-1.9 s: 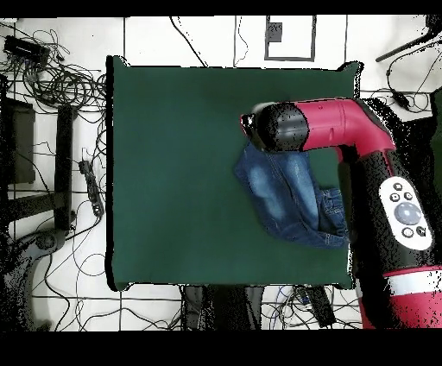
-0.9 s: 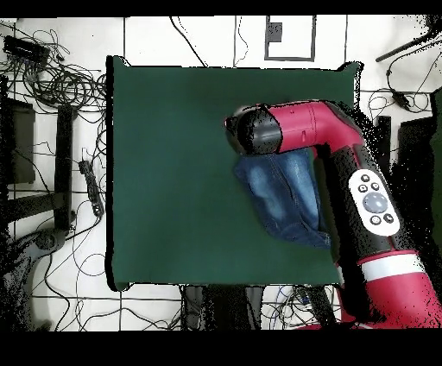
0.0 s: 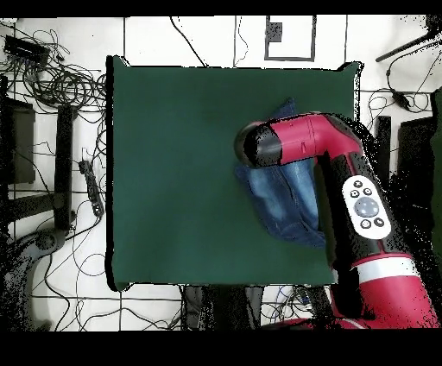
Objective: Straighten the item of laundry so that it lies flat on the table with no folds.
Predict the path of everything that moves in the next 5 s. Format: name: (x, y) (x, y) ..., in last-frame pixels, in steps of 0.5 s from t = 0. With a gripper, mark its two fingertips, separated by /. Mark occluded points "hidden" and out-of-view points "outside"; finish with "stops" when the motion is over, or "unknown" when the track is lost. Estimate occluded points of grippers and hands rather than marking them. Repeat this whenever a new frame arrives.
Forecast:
gripper: (257, 134)/(270, 128) (258, 139)/(270, 133) (251, 144)/(263, 139) (247, 147)/(259, 142) (248, 147)/(260, 142) (248, 148)/(260, 143) (248, 147)/(260, 142) (254, 145)/(254, 145) stops

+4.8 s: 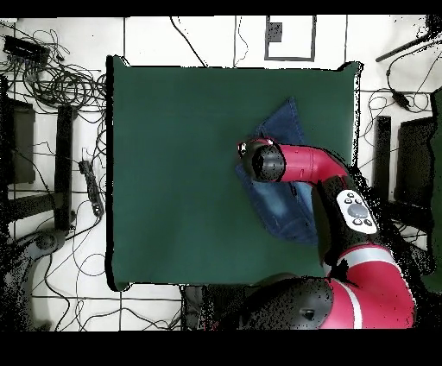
blue denim jeans: (288, 181) (287, 180) (283, 176) (281, 171) (281, 169) (281, 166) (280, 165) (276, 164) stops
gripper: (254, 143)/(254, 143) (250, 142)/(250, 142) (239, 134)/(239, 134) (234, 126)/(234, 126) (238, 116)/(238, 116) (246, 123)/(246, 123) (241, 125)/(241, 125) (222, 124)/(222, 124) (230, 122)/(230, 122) (233, 123)/(233, 123) (216, 124)/(225, 123)

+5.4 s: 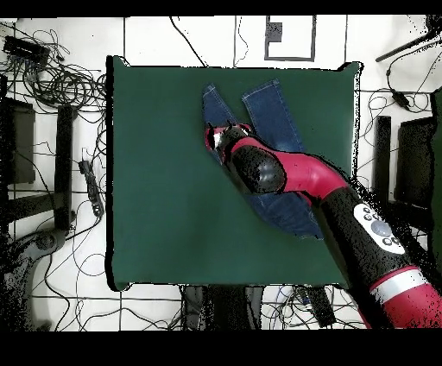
gripper: (211, 123)/(225, 121) (207, 125)/(222, 122) (211, 129)/(225, 125) (248, 132)/(263, 131) (269, 135)/(283, 135) (260, 136)/(275, 135) (270, 145)/(284, 144) (274, 148)/(288, 147) (265, 150)/(280, 149) (266, 152)/(282, 151) (261, 155)/(277, 155)

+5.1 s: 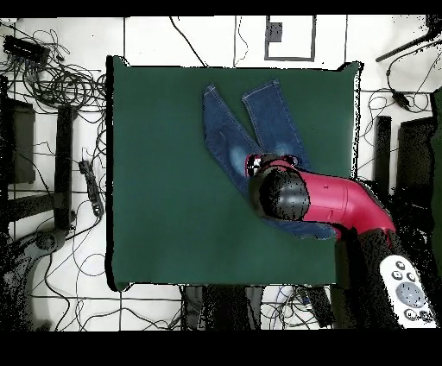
gripper: (261, 156)/(277, 157) (270, 157)/(283, 164) (285, 170)/(297, 180) (302, 183)/(313, 193) (325, 192)/(336, 201) (334, 199)/(345, 209) (338, 195)/(350, 206) (338, 191)/(348, 202) (328, 189)/(338, 200) (316, 190)/(326, 200) (303, 203)/(314, 212)

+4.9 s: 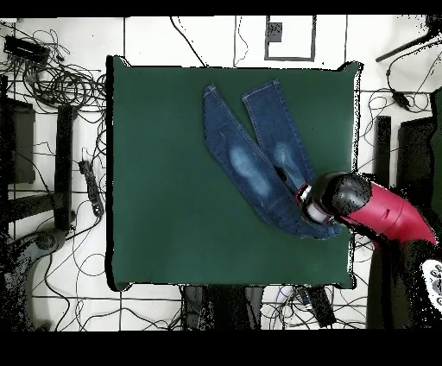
gripper: (303, 202)/(314, 211) (307, 207)/(319, 216) (318, 209)/(331, 216) (328, 208)/(342, 216) (333, 205)/(346, 213) (326, 208)/(338, 217) (319, 207)/(329, 216) (316, 211)/(319, 214) (310, 209)/(311, 210) (316, 213)/(317, 214) (321, 219)/(322, 220)

